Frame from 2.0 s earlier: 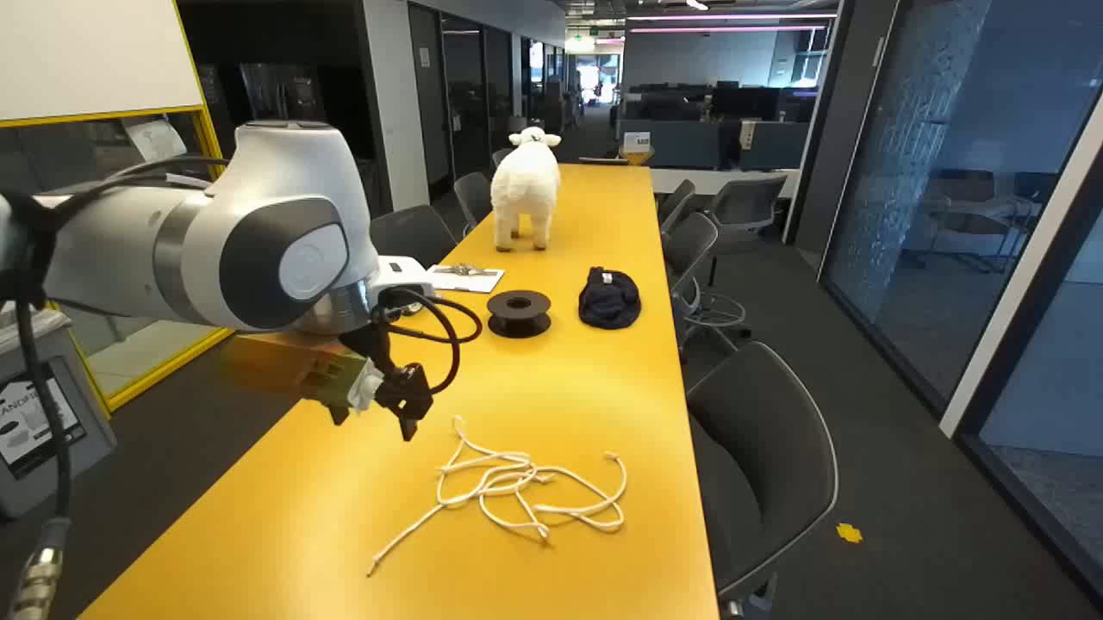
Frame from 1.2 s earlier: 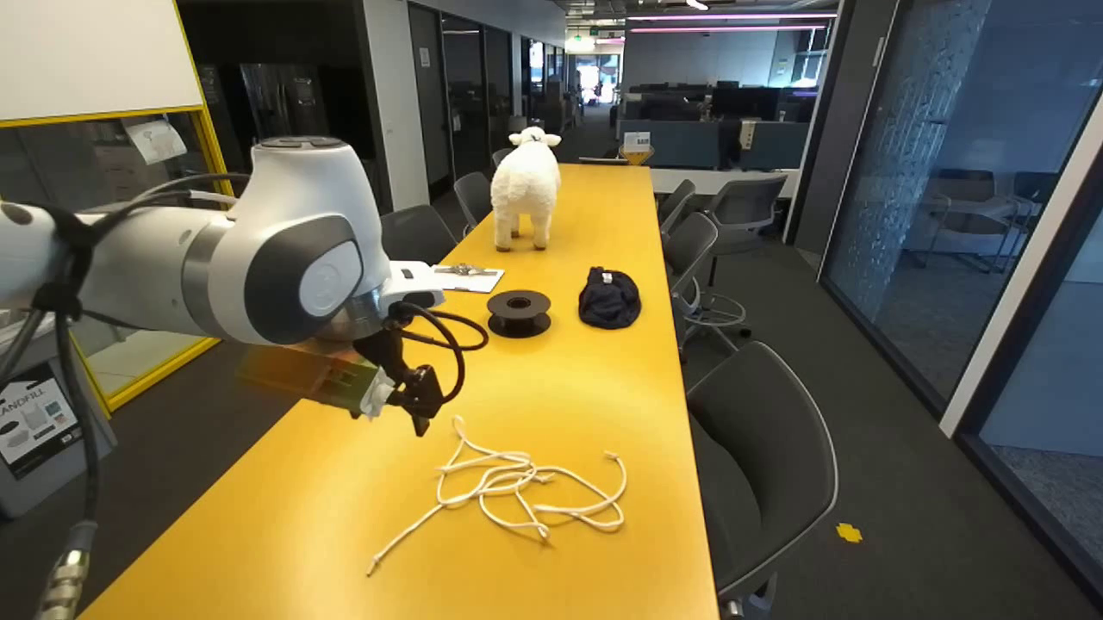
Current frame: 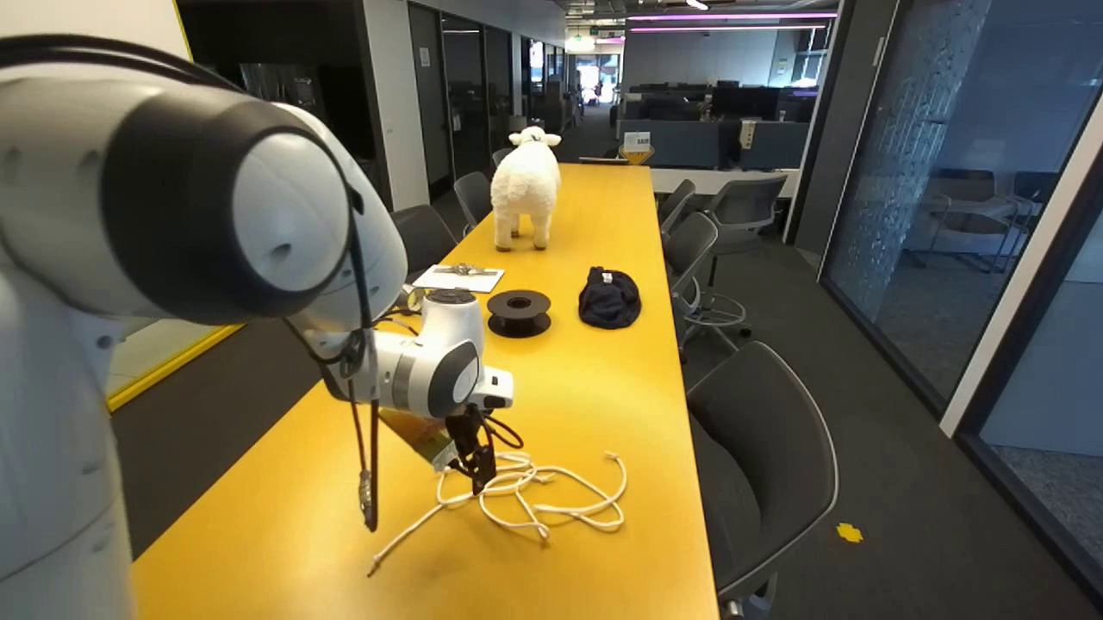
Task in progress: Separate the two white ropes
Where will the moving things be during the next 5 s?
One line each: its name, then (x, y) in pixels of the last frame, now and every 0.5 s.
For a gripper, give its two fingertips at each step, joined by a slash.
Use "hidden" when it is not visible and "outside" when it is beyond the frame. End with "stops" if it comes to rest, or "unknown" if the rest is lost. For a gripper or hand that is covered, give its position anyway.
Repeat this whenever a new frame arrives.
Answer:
gripper: (477, 490)/(444, 463) (468, 513)/(441, 484) (463, 521)/(438, 490) (465, 520)/(447, 496) (461, 511)/(457, 506) (457, 500)/(453, 495) (422, 465)/(417, 460) (415, 468)/(411, 464) (421, 475)/(410, 465) (448, 465)/(421, 445) (474, 443)/(441, 427)

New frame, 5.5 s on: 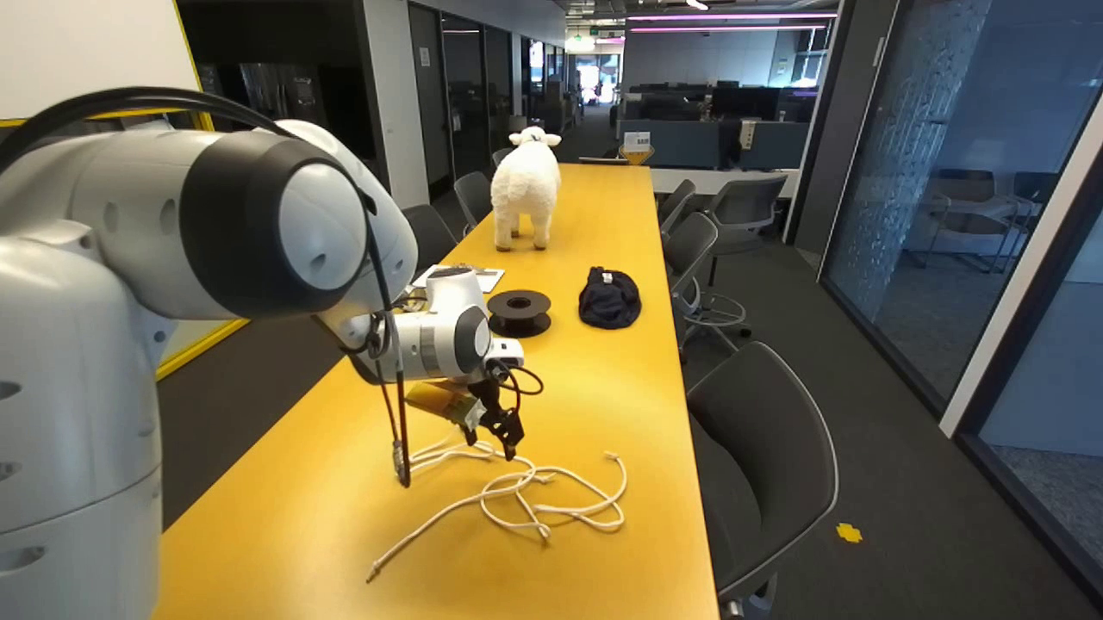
white rope: (555, 498) (555, 498) (555, 498) (555, 498) (555, 498) (555, 498) (555, 499) (555, 501) (556, 505) (561, 516) (564, 527)
gripper: (510, 457)/(474, 444) (530, 495)/(485, 487) (563, 521)/(521, 502) (556, 548)/(524, 517) (560, 555)/(537, 518) (559, 566)/(538, 527) (551, 574)/(532, 535) (547, 573)/(533, 543) (544, 562)/(540, 554) (560, 569)/(557, 562) (583, 599)/(577, 592)

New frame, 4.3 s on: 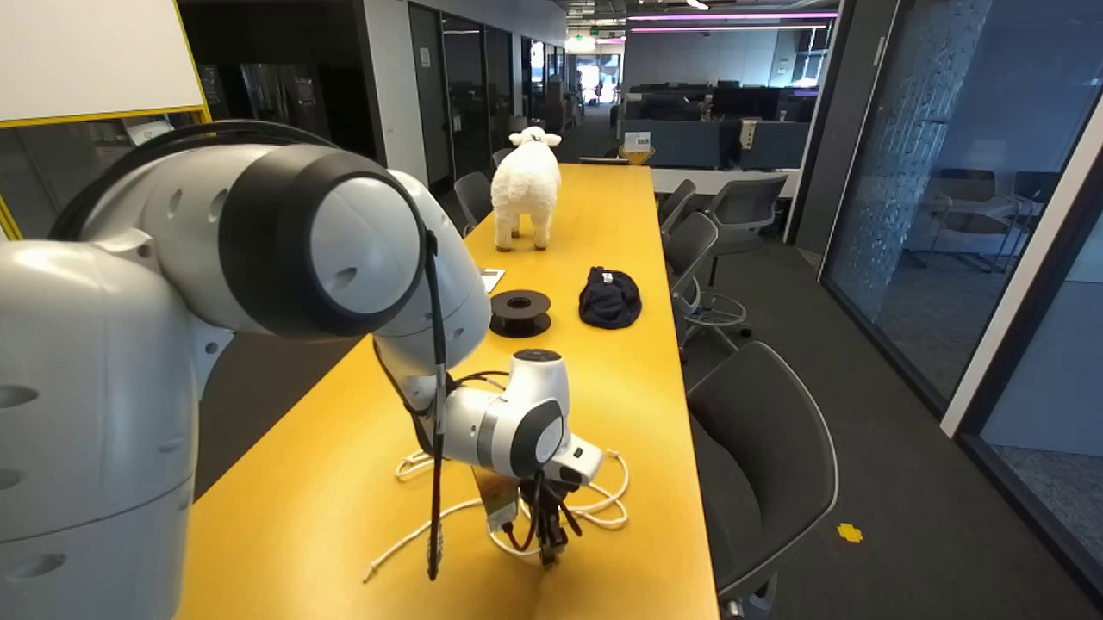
white rope: (558, 508) (563, 524) stops
gripper: (548, 562)/(546, 556) (571, 583)/(567, 577) (587, 613)/(580, 607) (576, 614)/(568, 607) (546, 573)/(517, 556) (538, 532)/(493, 512) (535, 527)/(494, 504) (533, 535)/(493, 510) (531, 536)/(501, 515) (525, 527)/(517, 522) (524, 522)/(521, 520)

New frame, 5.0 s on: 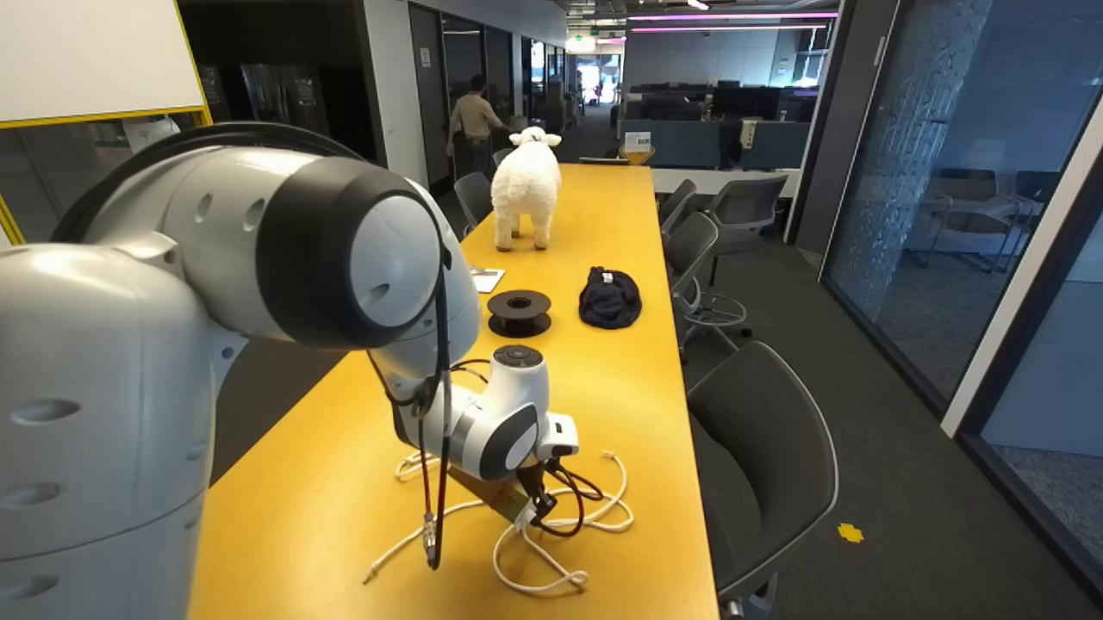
gripper: (524, 522)/(521, 520) (513, 517)/(511, 515) (481, 540)/(478, 538) (472, 544)/(468, 542) (495, 542)/(469, 528) (534, 506)/(494, 484) (568, 478)/(530, 459) (593, 489)/(551, 473) (627, 503)/(580, 489) (623, 512)/(578, 496) (616, 516)/(572, 499)

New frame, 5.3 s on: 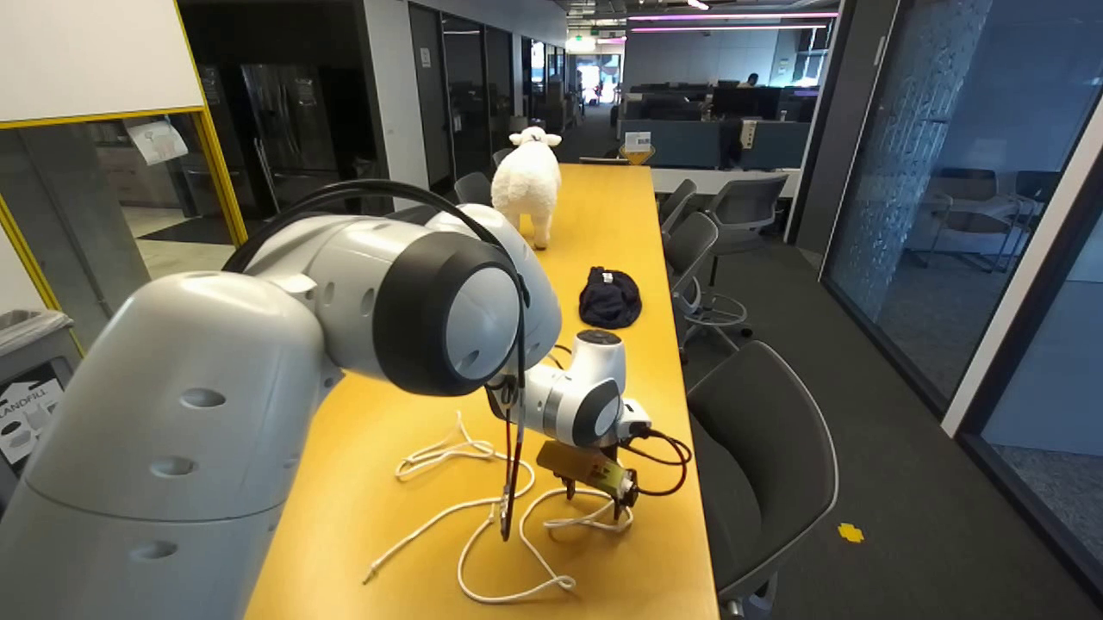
gripper: (616, 516)/(572, 499) (615, 516)/(573, 499) (602, 511)/(585, 504) (595, 507)/(593, 507) (607, 496)/(605, 495) (631, 503)/(630, 502) (645, 547)/(643, 546) (646, 565)/(639, 559) (645, 564)/(614, 537) (590, 513)/(553, 486) (537, 468)/(503, 448)

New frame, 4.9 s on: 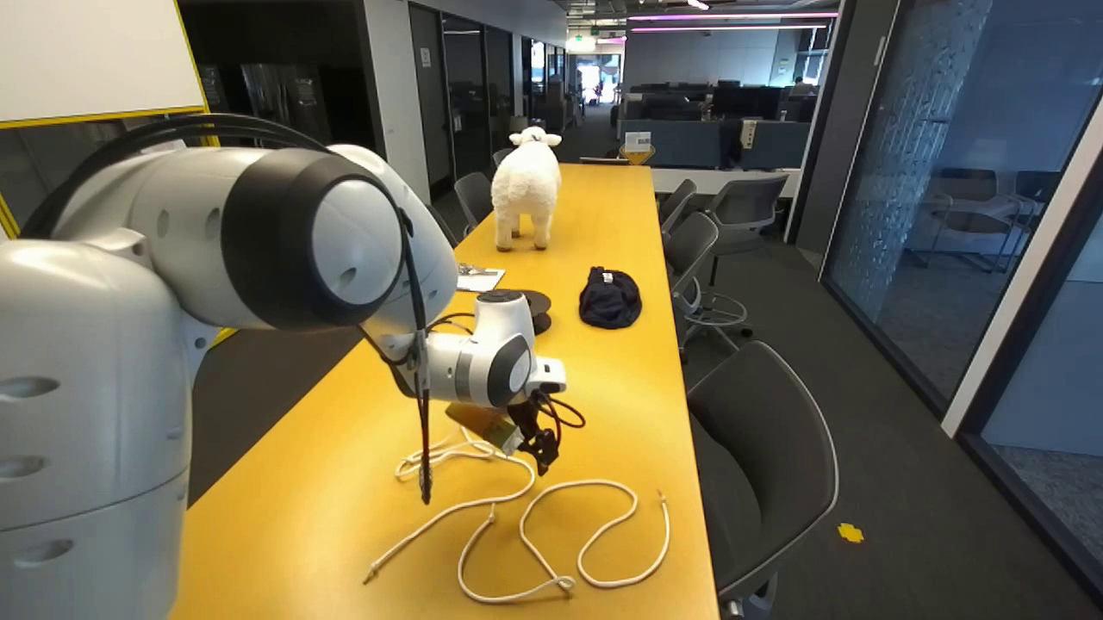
gripper: (542, 472)/(508, 452) (516, 449)/(483, 432) (502, 450)/(476, 430) (482, 458)/(467, 432) (481, 463)/(472, 435) (482, 464)/(475, 435) (480, 462)/(476, 442) (479, 455)/(478, 451) (471, 451)/(470, 449) (425, 433)/(424, 432) (364, 414)/(363, 413)

